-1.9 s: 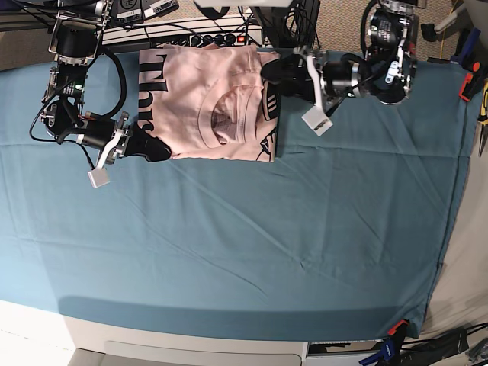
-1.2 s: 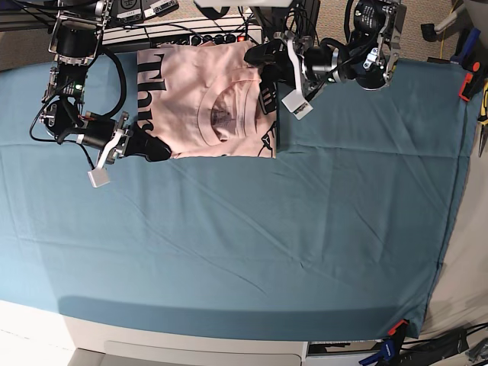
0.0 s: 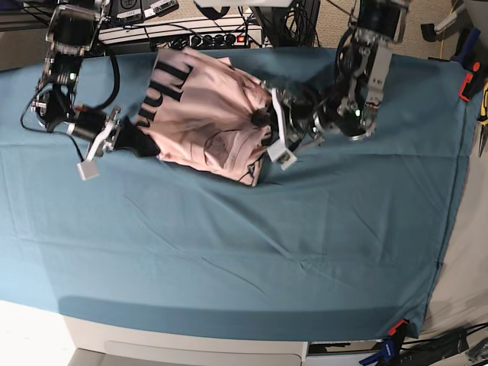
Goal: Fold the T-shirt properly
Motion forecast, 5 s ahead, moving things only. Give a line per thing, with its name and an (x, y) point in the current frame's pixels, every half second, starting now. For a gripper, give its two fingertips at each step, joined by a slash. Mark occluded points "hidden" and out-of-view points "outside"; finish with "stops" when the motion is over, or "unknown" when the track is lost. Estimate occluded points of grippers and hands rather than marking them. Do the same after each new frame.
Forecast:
pink T-shirt with black lettering: (207, 115) (242, 124) (254, 136) (254, 133) (254, 129) (261, 138) stops
robot's left gripper: (263, 127)/(261, 125) (276, 177)/(274, 176) (273, 222)/(271, 221) (292, 191)/(291, 189) (308, 195)/(299, 185) (335, 225)/(321, 210) (341, 224)/(327, 209) (316, 214)/(303, 200) (320, 239)/(307, 223) (321, 211)/(309, 196) (322, 213)/(310, 197)
robot's right gripper: (160, 144)/(158, 145) (204, 103)/(202, 104) (228, 108)/(226, 109) (222, 94)/(219, 95) (222, 95)/(219, 96) (188, 128)/(173, 137) (179, 136)/(164, 144) (179, 133)/(164, 141) (193, 168)/(183, 171) (215, 181)/(208, 183) (229, 160)/(221, 163)

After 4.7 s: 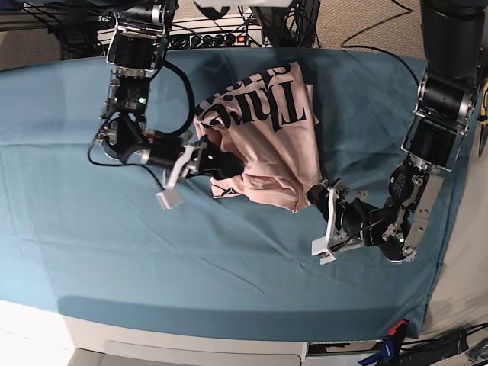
pink T-shirt with black lettering: (262, 138) (262, 138) (262, 137) (262, 139) (259, 143) (249, 152) stops
robot's left gripper: (322, 212)/(309, 197) (322, 213)/(310, 197) (322, 213)/(310, 197) (322, 213)/(310, 197) (322, 212)/(310, 196) (322, 212)/(310, 196) (321, 196)/(309, 181) (319, 193)/(307, 179) (312, 226)/(312, 225) (245, 188)/(244, 187) (269, 172)/(268, 172)
robot's right gripper: (241, 162)/(233, 166) (226, 160)/(217, 163) (236, 150)/(226, 154) (233, 158)/(232, 158) (226, 175)/(224, 175) (206, 185)/(204, 185) (189, 180)/(175, 184) (192, 144)/(182, 150) (168, 127)/(168, 127) (187, 136)/(187, 136) (203, 154)/(203, 154)

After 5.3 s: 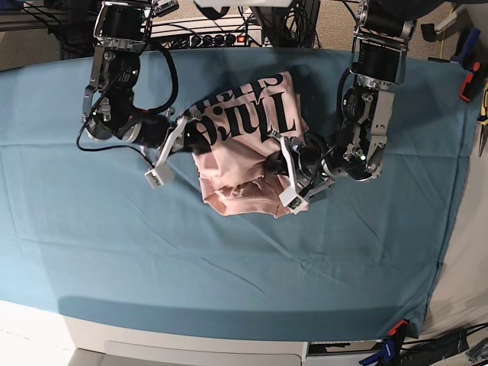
robot's left gripper: (270, 169)/(269, 168) (269, 168)/(269, 168) (271, 169)/(270, 168) (272, 169)/(271, 168) (272, 168)/(272, 167) (272, 167)/(272, 166) (272, 166)/(271, 165) (272, 165)/(271, 165) (280, 174)/(280, 173) (239, 151)/(239, 151) (245, 104)/(244, 103)
robot's right gripper: (212, 139)/(211, 139) (223, 118)/(223, 118) (187, 83)/(187, 83) (215, 87)/(215, 87) (239, 123)/(239, 123) (252, 128)/(252, 129) (228, 117)/(228, 117) (185, 117)/(185, 117) (187, 102)/(186, 102) (182, 128)/(181, 128) (207, 148)/(206, 148)

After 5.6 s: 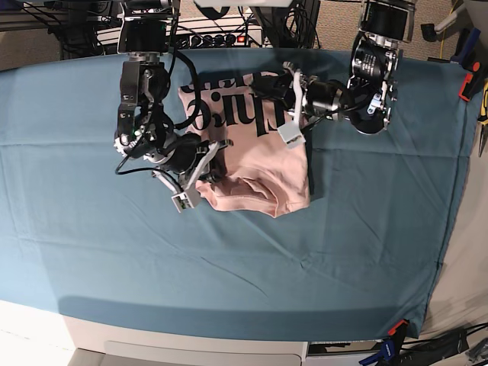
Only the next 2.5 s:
robot's left gripper: (257, 92)/(257, 91) (303, 94)/(303, 94) (362, 127)/(361, 126) (446, 89)/(446, 89) (426, 4)/(426, 4) outside
robot's right gripper: (220, 169)/(220, 169) (206, 184)/(206, 184) (102, 210)/(102, 210) (70, 94)/(69, 94) outside (122, 7)/(121, 7)

